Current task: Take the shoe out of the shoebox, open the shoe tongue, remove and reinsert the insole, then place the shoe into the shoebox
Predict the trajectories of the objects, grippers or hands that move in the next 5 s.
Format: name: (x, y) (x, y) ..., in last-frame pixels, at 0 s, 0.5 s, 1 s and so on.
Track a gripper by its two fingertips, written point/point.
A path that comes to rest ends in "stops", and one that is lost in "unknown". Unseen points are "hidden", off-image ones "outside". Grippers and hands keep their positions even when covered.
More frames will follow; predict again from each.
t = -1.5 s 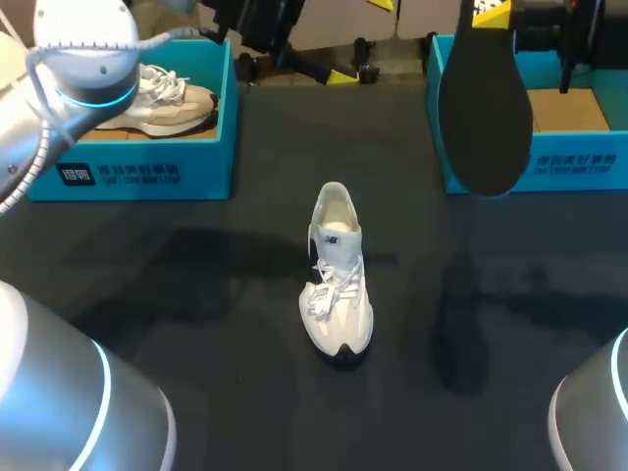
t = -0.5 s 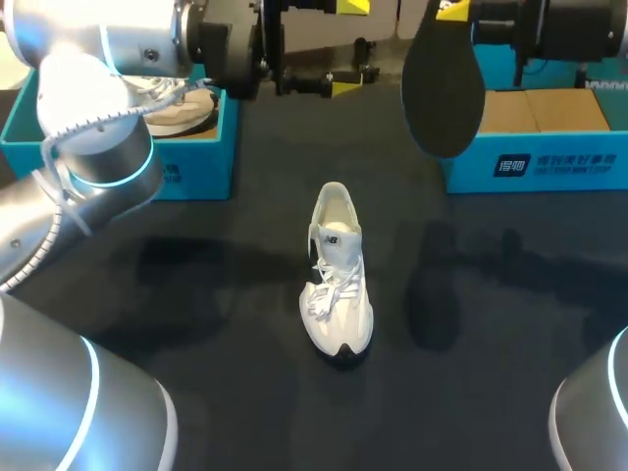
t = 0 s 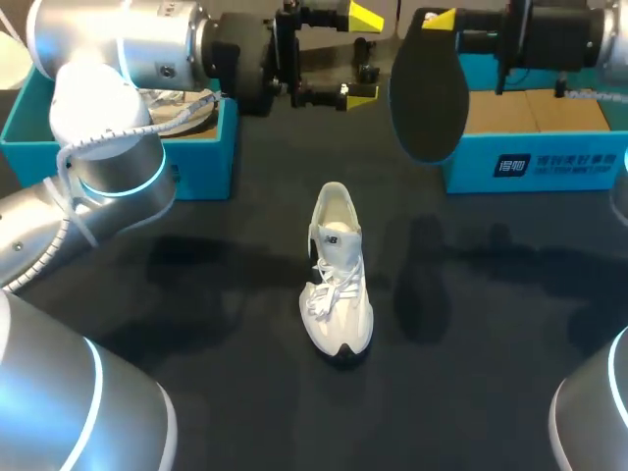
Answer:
black and blue insole: (429, 87) (417, 85) (406, 84) (398, 82) (394, 82) (391, 82) (389, 81) (389, 81) (388, 78) (380, 68) (371, 58)
robot's left gripper: (382, 30)/(377, 90) (400, 29)/(393, 89) (403, 44)/(400, 82) (399, 66)/(398, 71) (389, 70)/(389, 75) (386, 72)/(387, 76) (386, 72)/(387, 76) (386, 72)/(387, 76) (387, 72)/(388, 76) (376, 67)/(377, 72) (368, 52)/(368, 56)
robot's right gripper: (423, 28)/(422, 30) (400, 28)/(399, 30) (391, 35)/(391, 37) (392, 33)/(392, 37) (424, 27)/(421, 78) (468, 44)/(464, 104) (487, 60)/(479, 113) (516, 63)/(506, 115) stops

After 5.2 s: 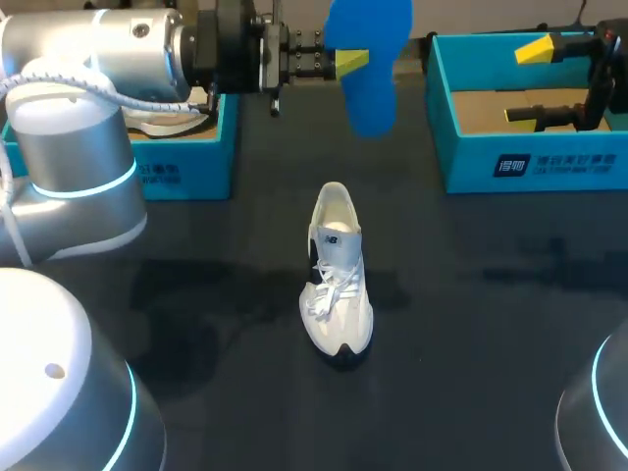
black and blue insole: (370, 49) (370, 57) (370, 58) (368, 59) (367, 71) (367, 88) (372, 97) (378, 106) (380, 113) stops
robot's left gripper: (368, 49)/(368, 54) (368, 47)/(368, 50) (368, 43)/(368, 44) (368, 43)/(368, 45) (358, 54)/(358, 54) (366, 66)/(366, 64) (370, 88)/(370, 85) (376, 90)/(376, 88) stops
robot's right gripper: (516, 63)/(506, 115) (516, 63)/(506, 115) (516, 62)/(506, 115) (516, 62)/(506, 114) (516, 63)/(506, 115) (516, 63)/(506, 115) (515, 63)/(506, 115) (504, 62)/(502, 112) (489, 57)/(498, 106) (489, 57)/(498, 106) (453, 48)/(484, 87)

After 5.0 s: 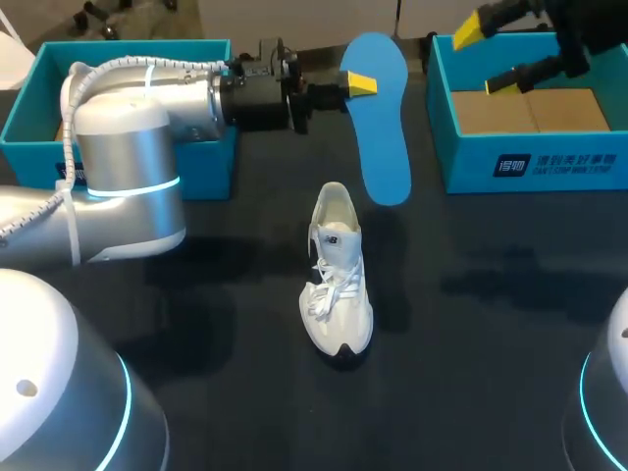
robot's right gripper: (453, 48)/(484, 87) (405, 33)/(455, 64) (394, 34)/(455, 57) (374, 46)/(441, 58) (352, 54)/(422, 61) (340, 59)/(412, 58) (334, 57)/(407, 54) (334, 57)/(407, 54) (334, 57)/(408, 54) (336, 41)/(408, 39) (376, 24)/(444, 31)

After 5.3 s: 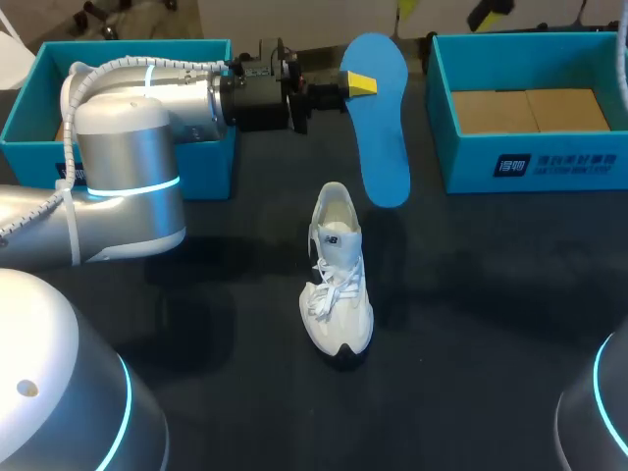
black and blue insole: (378, 117) (378, 117) (378, 117) (378, 117) (378, 117) (378, 117) (378, 117) (373, 108) (363, 89) (363, 75) (355, 63)
robot's left gripper: (376, 89)/(376, 87) (376, 89)/(376, 87) (376, 89)/(376, 87) (376, 89)/(376, 87) (376, 89)/(376, 87) (376, 89)/(376, 87) (376, 89)/(376, 87) (372, 84)/(372, 82) (363, 82)/(363, 82) (362, 82)/(362, 84) (353, 71)/(353, 74)
robot's right gripper: (403, 19)/(466, 30) (428, 11)/(478, 39) (459, 22)/(487, 60) (473, 26)/(492, 69) (477, 47)/(490, 92) (481, 68)/(484, 115) (471, 72)/(470, 118) stops

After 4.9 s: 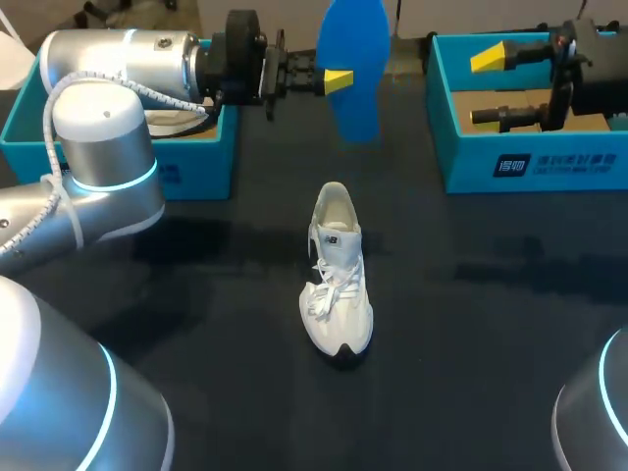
black and blue insole: (355, 63) (356, 65) (355, 83) (349, 88) (349, 86) (351, 86) (357, 82) (369, 77) (383, 72) (394, 72) (399, 72)
robot's left gripper: (353, 72)/(353, 75) (354, 73)/(354, 77) (352, 86)/(352, 90) (347, 89)/(347, 92) (347, 89)/(347, 91) (347, 92)/(346, 94) (354, 87)/(354, 89) (365, 81)/(365, 83) (383, 75)/(382, 78) (393, 76)/(393, 78) (394, 72)/(393, 83)
robot's right gripper: (471, 70)/(470, 117) (471, 70)/(470, 117) (471, 70)/(470, 117) (471, 70)/(470, 117) (471, 70)/(470, 117) (464, 70)/(464, 114) (428, 77)/(430, 108) (406, 86)/(408, 109) (393, 90)/(394, 107) (394, 95)/(394, 104) (395, 101)/(395, 103)

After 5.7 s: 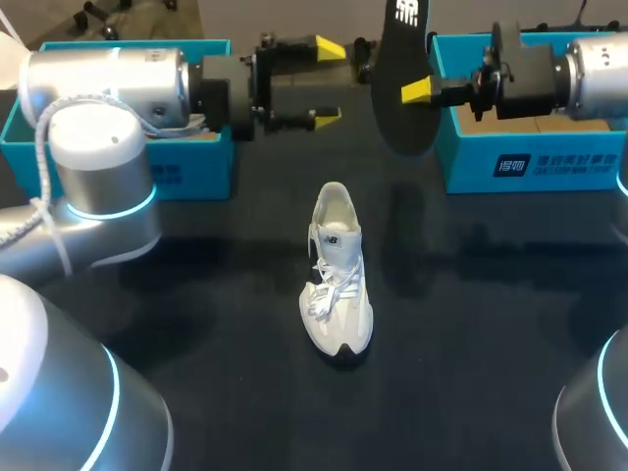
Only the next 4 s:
black and blue insole: (406, 72) (401, 67) (395, 63) (389, 57) (380, 52) (373, 61) (365, 78) (357, 91) (357, 92)
robot's left gripper: (342, 57)/(339, 110) (300, 85)/(297, 143) (295, 88)/(294, 147) (294, 95)/(293, 154) (292, 118)/(286, 171) (288, 140)/(277, 187) (270, 170)/(259, 210) (265, 176)/(255, 213) (262, 177)/(254, 213)
robot's right gripper: (402, 98)/(402, 99) (395, 89)/(395, 90) (388, 87)/(388, 87) (385, 88)/(385, 88) (376, 84)/(376, 85) (370, 98)/(370, 98) (361, 116)/(360, 116) (352, 134)/(352, 134) (352, 133)/(352, 133)

